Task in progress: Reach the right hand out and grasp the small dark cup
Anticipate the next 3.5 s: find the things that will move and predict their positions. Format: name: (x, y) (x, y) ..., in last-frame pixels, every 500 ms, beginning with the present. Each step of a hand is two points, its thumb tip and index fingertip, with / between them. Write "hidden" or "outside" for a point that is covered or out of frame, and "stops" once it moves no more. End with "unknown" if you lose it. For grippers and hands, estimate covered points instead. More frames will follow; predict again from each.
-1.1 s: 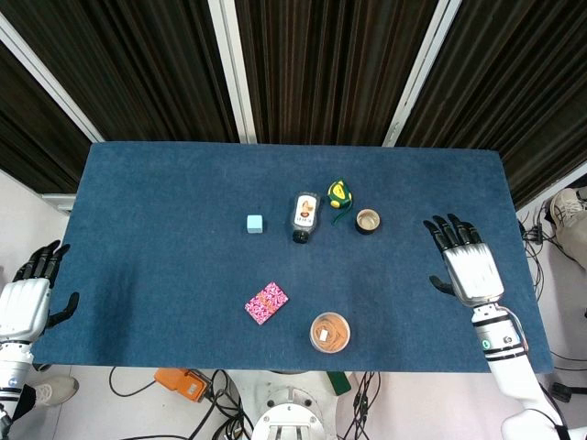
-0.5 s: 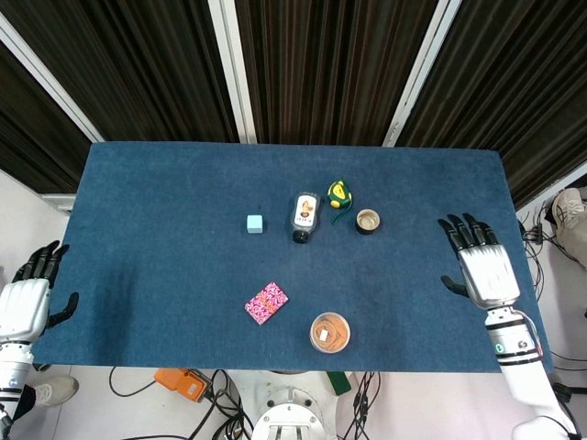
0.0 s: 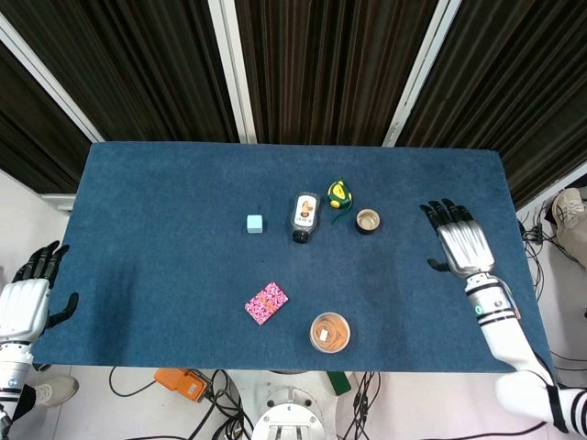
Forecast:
small dark cup: (368, 221) (368, 221) (368, 221) (368, 221) (368, 222) (370, 223) (370, 217) (369, 205)
right robot hand: (429, 261)/(421, 206) (405, 246)/(396, 195) (383, 243)/(374, 197) (367, 243)/(358, 203) (361, 242)/(354, 207) (361, 238)/(356, 209) (358, 230)/(356, 203) (350, 214)/(353, 195)

